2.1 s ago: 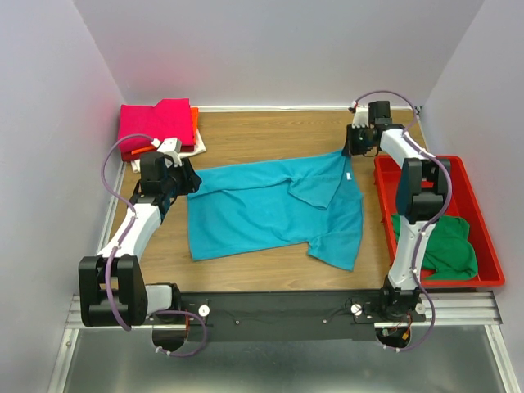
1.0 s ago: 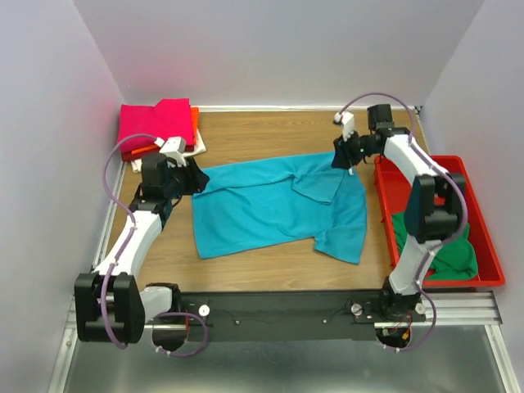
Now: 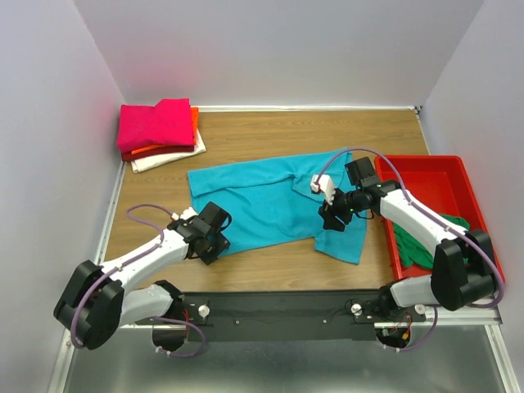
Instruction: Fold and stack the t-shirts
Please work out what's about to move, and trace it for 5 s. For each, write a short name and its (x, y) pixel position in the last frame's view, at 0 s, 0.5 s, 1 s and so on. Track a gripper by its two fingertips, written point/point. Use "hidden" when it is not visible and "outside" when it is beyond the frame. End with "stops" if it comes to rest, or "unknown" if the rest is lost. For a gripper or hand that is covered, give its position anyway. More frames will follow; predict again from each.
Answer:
teal t-shirt: (281, 205) (281, 205) (280, 205) (280, 203) (280, 203) (280, 202) (278, 200) (276, 196) (274, 191) (273, 188) (271, 186)
robot's left gripper: (217, 257)/(226, 248) (218, 258)/(226, 248) (219, 249)/(219, 249) (218, 242)/(218, 242) (218, 241)/(218, 241) (219, 240)/(219, 240) (220, 237)/(220, 237) (221, 228)/(221, 228) (205, 216)/(205, 216) (204, 198)/(204, 198) (207, 189)/(207, 189)
robot's right gripper: (323, 227)/(328, 213) (324, 225)/(329, 211) (325, 223)/(330, 208) (349, 255)/(345, 239) (360, 269)/(352, 255) (354, 265)/(349, 258) (351, 244)/(351, 244) (347, 215)/(347, 215) (345, 194)/(345, 194) (342, 178)/(342, 178) (338, 173)/(338, 173)

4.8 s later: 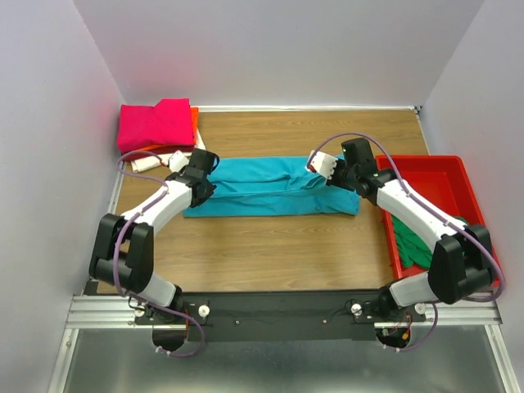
robot's left gripper: (205, 194)/(205, 194) (207, 188)/(207, 188) (204, 187)/(205, 186) (195, 172)/(201, 169) (167, 152)/(184, 151) (173, 168)/(189, 168) (174, 168)/(189, 168) (160, 167)/(181, 165) stops
robot's right gripper: (341, 175)/(341, 175) (335, 171)/(335, 171) (330, 165)/(330, 165) (322, 164)/(328, 153) (308, 164)/(319, 148) (306, 176)/(306, 175) (290, 173)/(293, 169) (280, 198)/(281, 178) (273, 229)/(270, 209) (274, 229)/(271, 208) (269, 231)/(267, 211)

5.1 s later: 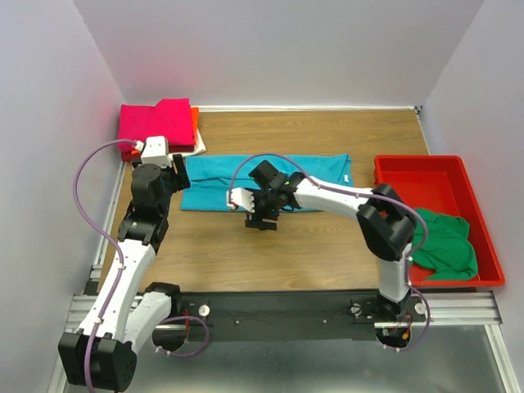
teal t-shirt: (269, 183) (269, 183) (269, 192) (267, 218) (265, 233) (265, 233) (265, 233) (265, 232) (265, 225) (251, 195) (246, 192)
robot's left gripper: (159, 167)/(182, 165) (154, 166)/(178, 163) (154, 166)/(178, 163) (162, 162)/(186, 162) (214, 164)/(231, 169) (276, 163)/(286, 168) (293, 176)/(301, 180) (293, 181)/(294, 181) (294, 170)/(294, 170) (249, 131)/(250, 131) (191, 106)/(216, 107)
robot's right gripper: (260, 229)/(259, 208) (247, 214)/(248, 201) (251, 210)/(251, 210) (267, 261)/(267, 261) (306, 218)/(307, 198) (341, 197)/(352, 184) (339, 198)/(349, 185) (339, 198)/(349, 184) (339, 198)/(349, 185) (339, 198)/(349, 185) (330, 199)/(339, 191)

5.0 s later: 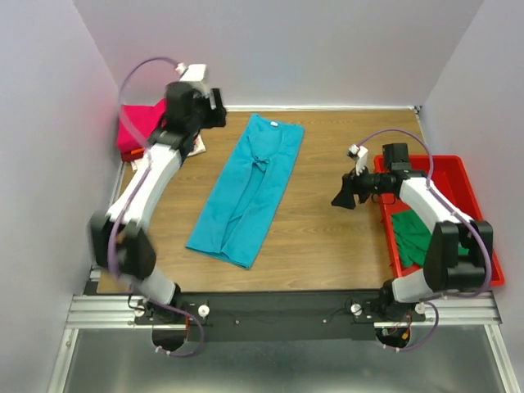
teal t-shirt: (246, 192) (248, 191) (258, 186) (268, 181) (276, 177) (278, 175) (281, 181) (288, 192) (292, 197) stops
robot's left gripper: (204, 110)/(224, 110) (172, 161)/(200, 164) (168, 157)/(196, 159) (168, 156)/(197, 159) (198, 160)/(221, 167) (224, 204)/(236, 203) (249, 219)/(249, 219) (263, 244)/(274, 245) (246, 176)/(268, 196) (262, 225)/(265, 254) (283, 256)/(277, 281)
robot's right gripper: (332, 202)/(341, 193) (300, 165)/(312, 166) (290, 158)/(296, 162) (301, 156)/(301, 156) (324, 161)/(334, 159) (295, 217)/(295, 199) (298, 235)/(295, 217) (320, 268)/(312, 247) (331, 274)/(324, 257) (324, 259)/(323, 258) (324, 256)/(324, 256)

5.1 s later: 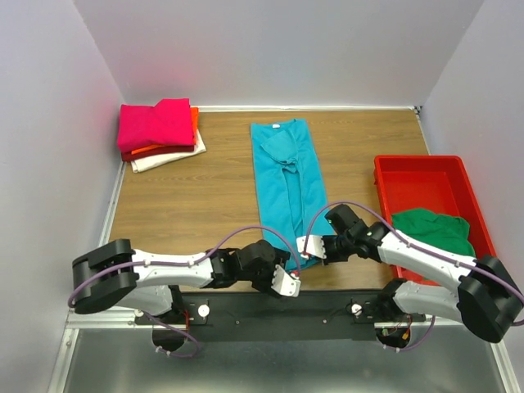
teal t-shirt: (292, 196) (291, 192) (288, 185) (287, 174) (286, 162) (285, 151) (283, 146) stops
robot's left gripper: (282, 256)/(277, 279) (281, 260)/(280, 265) (280, 256)/(280, 256) (271, 201)/(271, 201) (266, 164)/(266, 164) (264, 157)/(264, 157) (265, 139)/(265, 139) (265, 139)/(265, 139) (255, 134)/(261, 142) (235, 113)/(250, 126) (249, 173)/(252, 188)
robot's right gripper: (323, 254)/(323, 254) (324, 253)/(324, 253) (321, 245)/(321, 245) (319, 197)/(319, 197) (309, 165)/(309, 165) (304, 151)/(304, 151) (305, 145)/(305, 145) (306, 141)/(306, 141) (300, 137)/(312, 126) (310, 155)/(324, 138) (305, 189)/(304, 169)

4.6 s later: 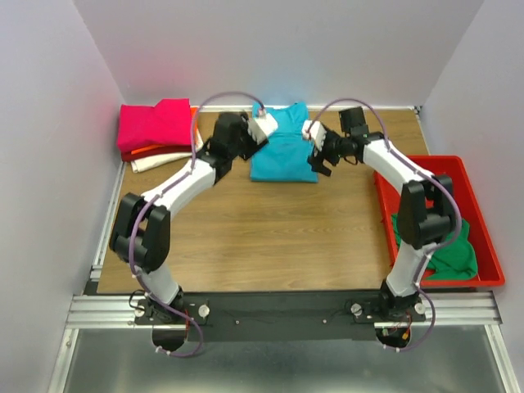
teal t-shirt: (284, 143) (284, 143) (283, 142) (287, 150) (305, 195) (306, 195) (309, 178) (308, 166) (305, 163) (299, 163) (288, 162)
robot's left gripper: (242, 129)/(254, 144) (251, 172)/(253, 186) (258, 171)/(259, 179) (258, 181)/(258, 181) (273, 239)/(273, 239) (280, 223)/(280, 223) (283, 153)/(283, 153) (279, 146)/(279, 146) (272, 150)/(272, 150) (265, 145)/(265, 145) (235, 155)/(250, 163)
robot's right gripper: (312, 170)/(318, 149) (305, 189)/(305, 169) (305, 178)/(306, 167) (306, 178)/(306, 178) (325, 234)/(325, 234) (330, 221)/(330, 221) (335, 169)/(335, 169) (330, 150)/(330, 150) (323, 143)/(323, 143) (315, 141)/(315, 141) (309, 135)/(325, 127)

